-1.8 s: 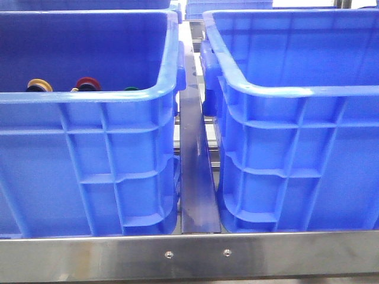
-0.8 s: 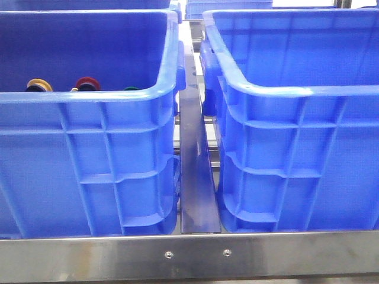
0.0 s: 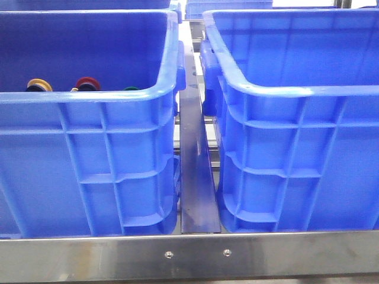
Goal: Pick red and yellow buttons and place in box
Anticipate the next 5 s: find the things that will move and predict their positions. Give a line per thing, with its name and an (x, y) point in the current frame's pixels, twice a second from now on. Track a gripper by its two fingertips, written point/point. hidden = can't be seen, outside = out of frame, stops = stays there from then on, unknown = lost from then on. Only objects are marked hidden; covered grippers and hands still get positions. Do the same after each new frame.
red push button: (85, 90) (85, 90) (85, 90) (85, 90) (85, 90) (85, 90) (84, 90) (83, 67) hidden hidden hidden
left gripper: outside outside outside outside (50, 85)/(114, 91) (59, 104)/(117, 107) (67, 103)/(104, 105) (71, 75)/(100, 78) outside outside outside

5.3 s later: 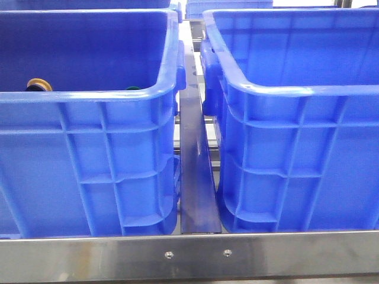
red push button: hidden hidden hidden hidden hidden hidden hidden hidden hidden (334, 23) (308, 72)

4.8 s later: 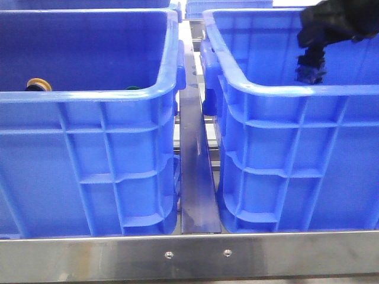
red push button: (312, 62) (303, 88) hidden hidden (309, 83) stops
left gripper: outside outside outside outside outside outside outside (0, 32)/(4, 37) (0, 66)/(28, 71) (2, 93)/(40, 97) (5, 102)/(32, 104)
right gripper: (302, 44)/(321, 45) (290, 78)/(309, 79) (290, 80)/(309, 82) (306, 45)/(342, 44) outside outside outside outside outside outside outside

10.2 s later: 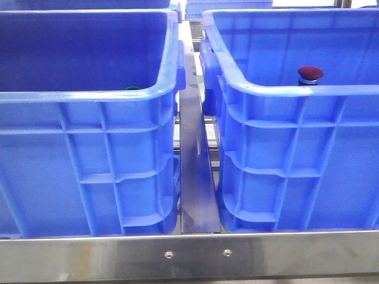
right gripper: outside outside outside (363, 83)/(378, 84) (349, 85)/(378, 86) outside outside outside outside outside outside

